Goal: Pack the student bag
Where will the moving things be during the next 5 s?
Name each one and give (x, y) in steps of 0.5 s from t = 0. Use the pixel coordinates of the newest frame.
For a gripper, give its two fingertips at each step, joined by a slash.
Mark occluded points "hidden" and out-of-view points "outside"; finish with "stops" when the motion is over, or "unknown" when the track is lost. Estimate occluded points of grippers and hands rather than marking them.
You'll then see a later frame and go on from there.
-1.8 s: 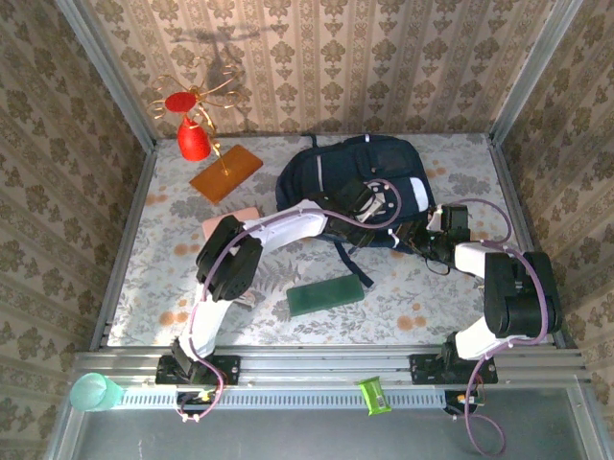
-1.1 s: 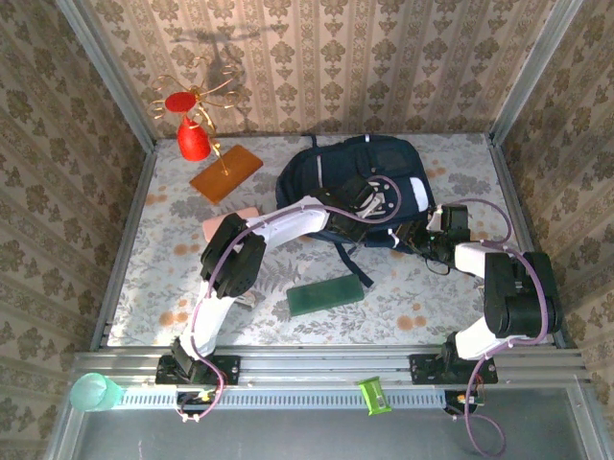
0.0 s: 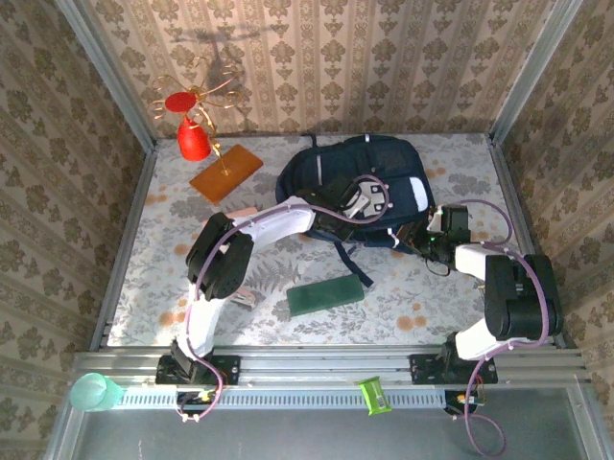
navy backpack: (355, 192) (355, 192) (355, 192) (355, 192) (353, 192) (355, 192) (357, 193) (361, 193) (367, 191) stops
robot's left gripper: (356, 222)/(356, 222) (354, 224)/(357, 226) (356, 226)/(356, 226) (344, 219)/(344, 219) (333, 220)/(333, 220) (348, 227)/(348, 227) (351, 230)/(351, 230) (348, 229)/(348, 229) (327, 218)/(327, 218) (344, 229)/(344, 229) (353, 228)/(353, 228)
robot's right gripper: (400, 233)/(406, 239) (400, 233)/(406, 239) (400, 233)/(406, 239) (411, 235)/(414, 237) (417, 224)/(425, 231) (374, 227)/(389, 234) (377, 221)/(390, 230) (392, 219)/(393, 219) (400, 212)/(401, 212) (402, 196)/(409, 200) (381, 225)/(403, 235)

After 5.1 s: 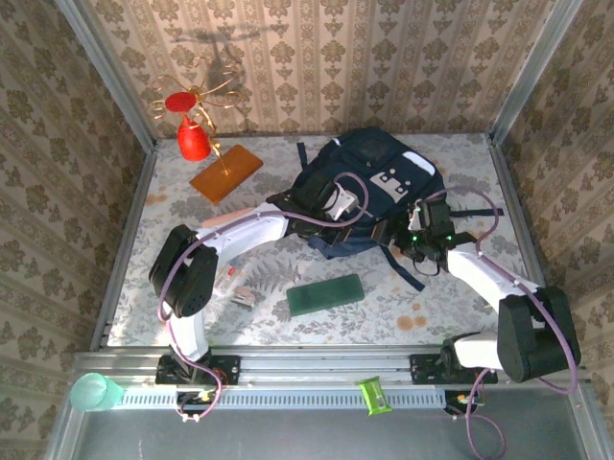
robot's left gripper: (353, 228)/(353, 228) (349, 229)/(349, 229) (332, 223)/(332, 223) (320, 220)/(320, 220) (330, 226)/(330, 226) (327, 227)/(327, 227) (315, 220)/(315, 220) (321, 221)/(321, 221) (321, 221)/(321, 221) (308, 204)/(308, 204) (297, 195)/(303, 198)
robot's right gripper: (376, 234)/(398, 245) (366, 235)/(372, 240) (393, 235)/(394, 235) (404, 231)/(407, 234) (382, 240)/(403, 252) (389, 244)/(390, 244) (409, 235)/(416, 240) (384, 249)/(408, 262) (395, 257)/(396, 258) (405, 249)/(406, 249) (401, 255)/(401, 255)

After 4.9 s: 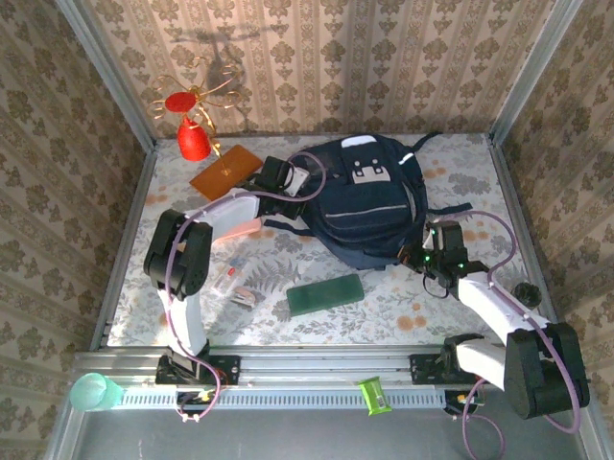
robot's left gripper: (301, 196)/(304, 198) (282, 194)/(293, 198) (273, 217)/(287, 220) (263, 228)/(286, 235) (335, 207)/(350, 229) (351, 213)/(360, 236) (356, 213)/(363, 238) (360, 224)/(361, 229) (349, 189)/(349, 189) (343, 182)/(343, 182) (343, 183)/(343, 183)
robot's right gripper: (402, 253)/(403, 253) (387, 262)/(389, 263) (381, 256)/(400, 262) (363, 243)/(392, 238) (379, 246)/(405, 250) (378, 244)/(402, 250) (378, 244)/(402, 251) (380, 244)/(404, 250) (359, 257)/(382, 251) (313, 309)/(323, 275) (310, 316)/(311, 286)

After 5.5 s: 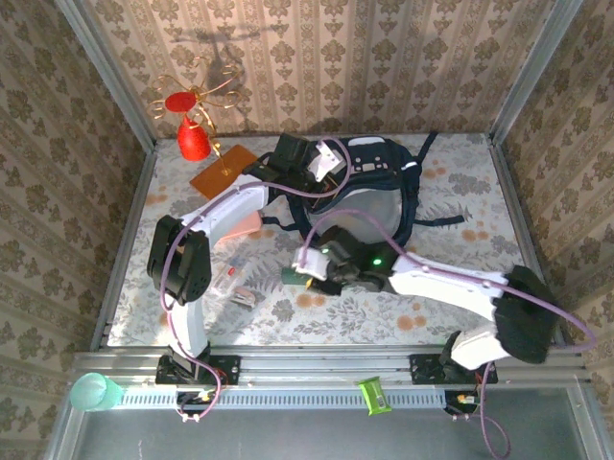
green pencil case: (320, 277) (319, 273) (318, 273) (335, 253) (353, 233) (366, 218) hidden (350, 189) hidden hidden hidden
robot's left gripper: (343, 182)/(343, 182) (343, 175)/(344, 176) (344, 179)/(344, 179) (345, 180)/(345, 180) (345, 174)/(345, 174) (353, 157)/(353, 157) (360, 153)/(360, 153) (353, 155)/(353, 155) (331, 187)/(341, 196) (222, 201)/(248, 203) (184, 223)/(210, 212)
robot's right gripper: (308, 282)/(311, 271) (320, 262)/(332, 247) (295, 279)/(303, 257) (300, 279)/(303, 271) (359, 216)/(366, 217) (373, 201)/(377, 208) (359, 168)/(362, 183) (369, 187)/(385, 199) (368, 238)/(392, 236) (355, 206)/(372, 208) (362, 198)/(364, 198)

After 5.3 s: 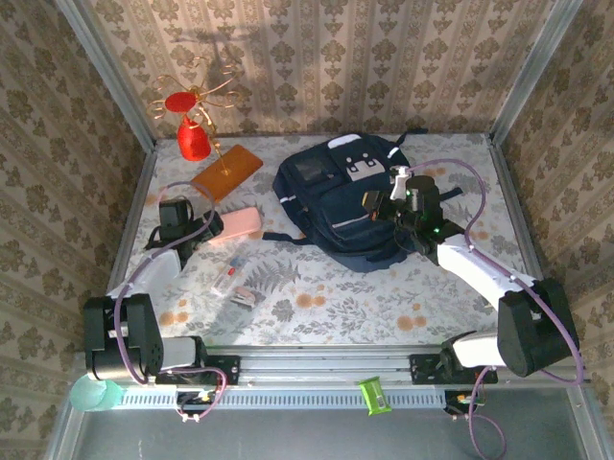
pink pencil case: (232, 225) (232, 225) (241, 224) (270, 225) (267, 229) (263, 230) (260, 227) (277, 228) (318, 239) hidden hidden
robot's left gripper: (186, 225)/(214, 213) (196, 230)/(226, 220) (216, 218)/(244, 211) (236, 222)/(267, 227) (261, 209)/(286, 228) (262, 215)/(278, 229) (254, 208)/(274, 221) (264, 212)/(283, 224) (307, 235)/(321, 255) (359, 223)/(367, 246) (348, 192)/(356, 213)
robot's right gripper: (365, 195)/(365, 196) (361, 199)/(362, 199) (360, 201)/(360, 201) (357, 208)/(358, 208) (356, 210)/(356, 210) (371, 205)/(388, 209) (383, 214)/(403, 224) (386, 205)/(388, 207) (374, 174)/(375, 175) (371, 162)/(371, 163) (370, 162)/(371, 162)

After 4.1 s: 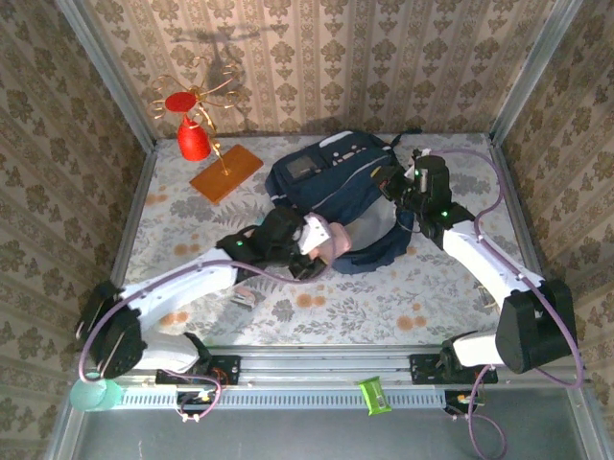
navy backpack: (343, 199) (344, 201) (343, 201) (341, 201) (341, 201) (338, 199) (336, 197) (336, 197) (340, 196) (352, 195) (362, 199)
robot's left gripper: (318, 236)/(331, 257) (362, 218)/(370, 241) (343, 185)/(352, 205) (340, 181)/(353, 207) (344, 203)/(360, 233) (319, 225)/(340, 253) (249, 196)/(277, 197) (264, 179)/(285, 175) (286, 180)/(297, 177) (305, 194)/(306, 194) (324, 213)/(324, 213)
robot's right gripper: (373, 172)/(374, 172) (371, 162)/(371, 163) (370, 161)/(370, 162) (367, 160)/(368, 161) (367, 161)/(368, 162) (372, 180)/(372, 181) (388, 193)/(395, 199) (368, 221)/(380, 227) (371, 237)/(381, 241) (398, 208)/(408, 213) (406, 210)/(425, 214)

